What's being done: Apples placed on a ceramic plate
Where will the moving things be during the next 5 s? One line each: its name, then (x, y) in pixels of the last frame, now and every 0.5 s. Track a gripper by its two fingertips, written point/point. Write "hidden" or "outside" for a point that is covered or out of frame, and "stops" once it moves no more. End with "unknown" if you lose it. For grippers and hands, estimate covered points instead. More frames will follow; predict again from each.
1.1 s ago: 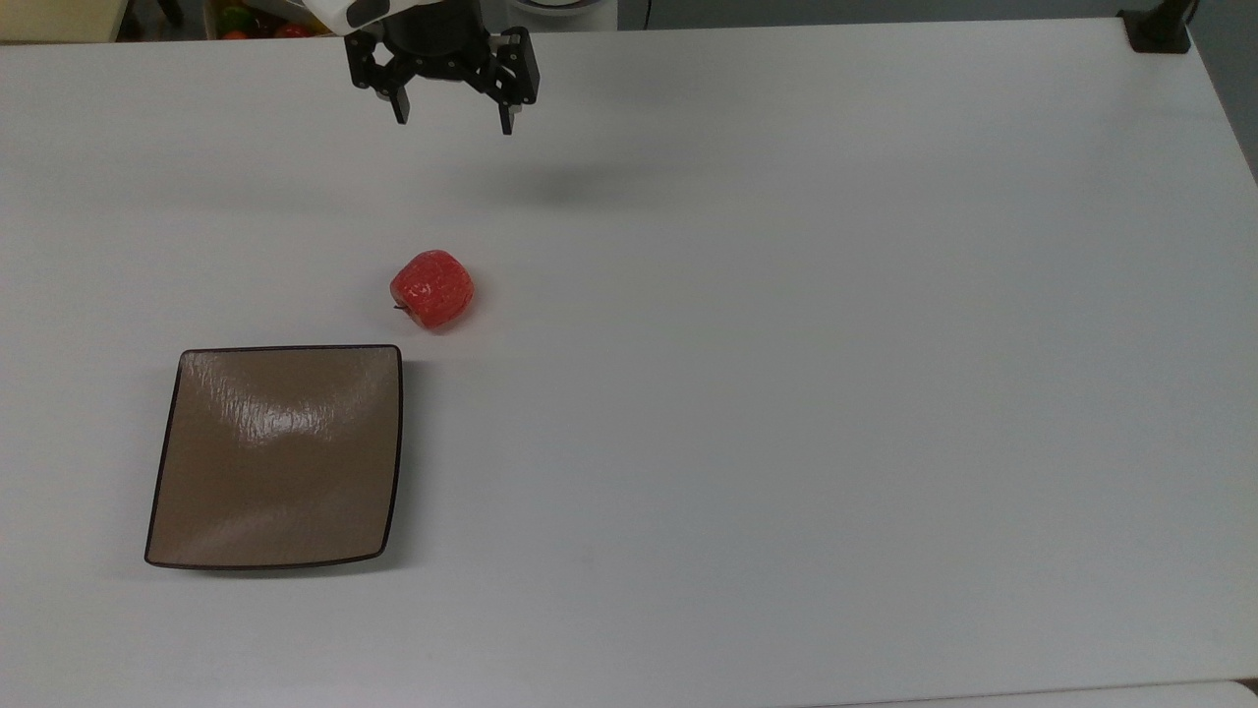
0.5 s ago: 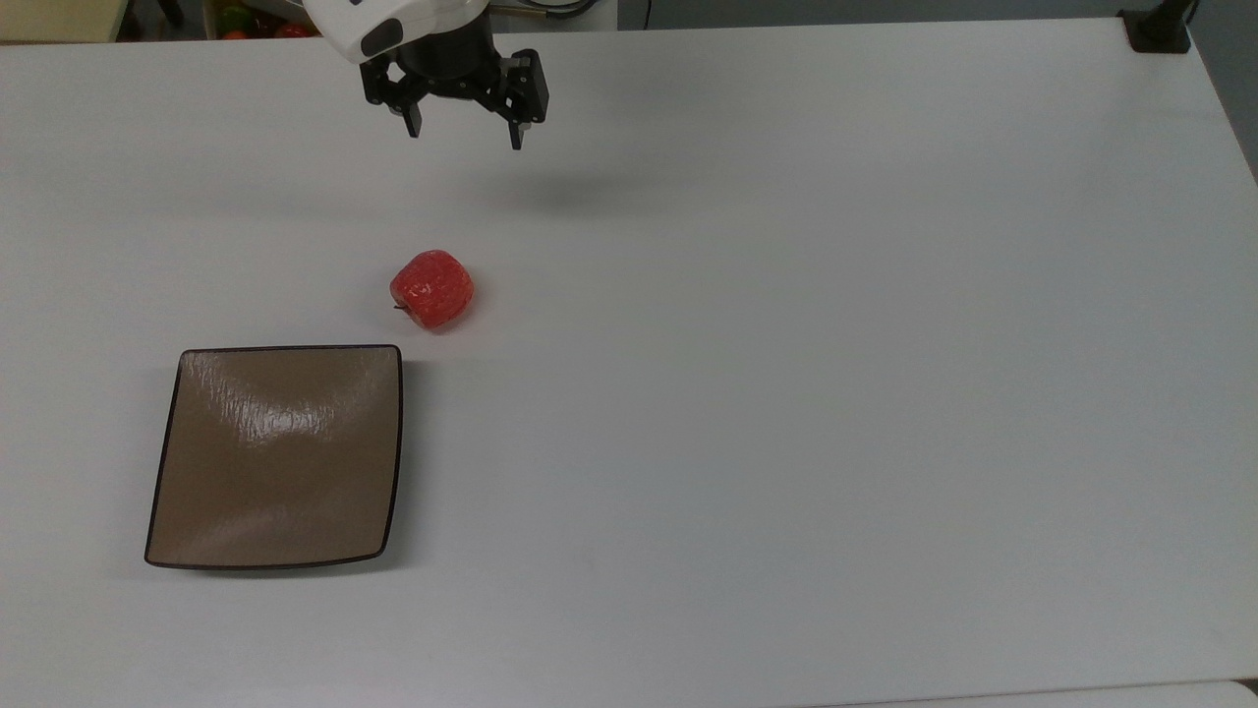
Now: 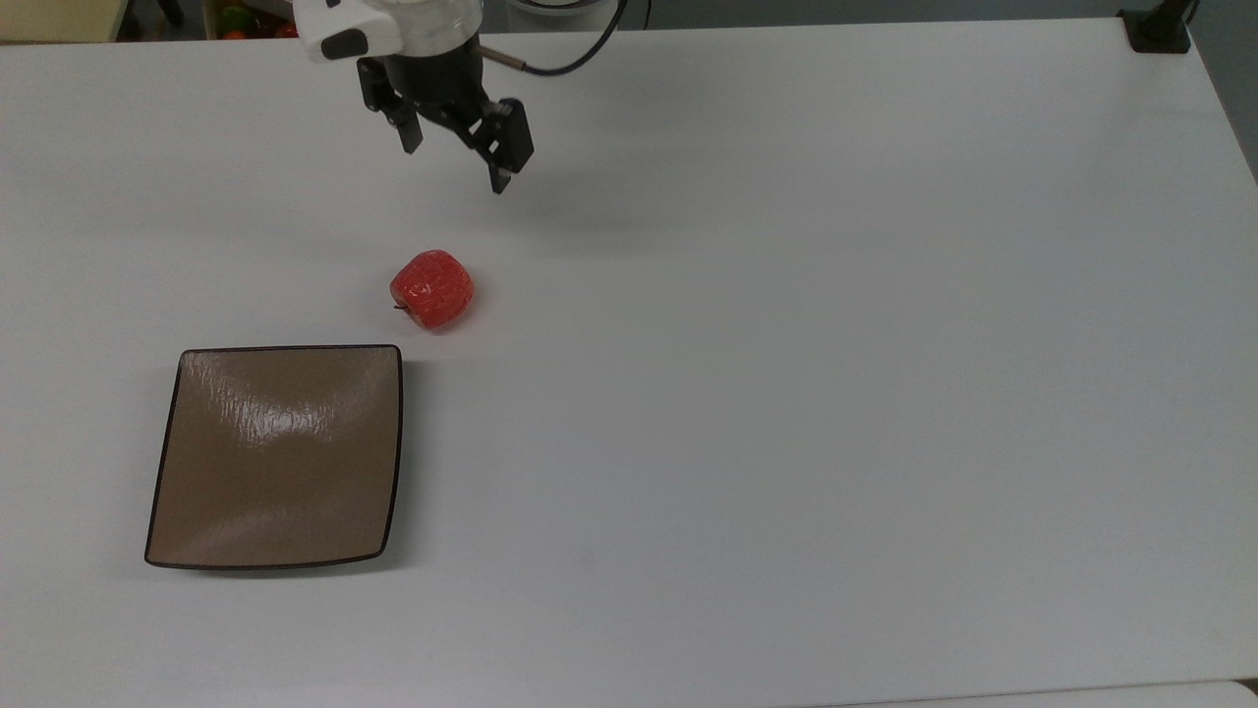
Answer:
red apple: (433, 289) (433, 289) (433, 290) (426, 296) (395, 307) (319, 313) (320, 362) (221, 465) (264, 445) (254, 444) (269, 468)
gripper: (419, 149)/(499, 184) (404, 209)/(464, 258) (414, 253)/(468, 304) (423, 268)/(471, 314) (401, 286)/(441, 324) (317, 290)/(353, 331) (318, 333)/(360, 380) (312, 329)/(361, 384) (311, 294)/(371, 347) (352, 179)/(439, 209) (439, 97)/(535, 111)

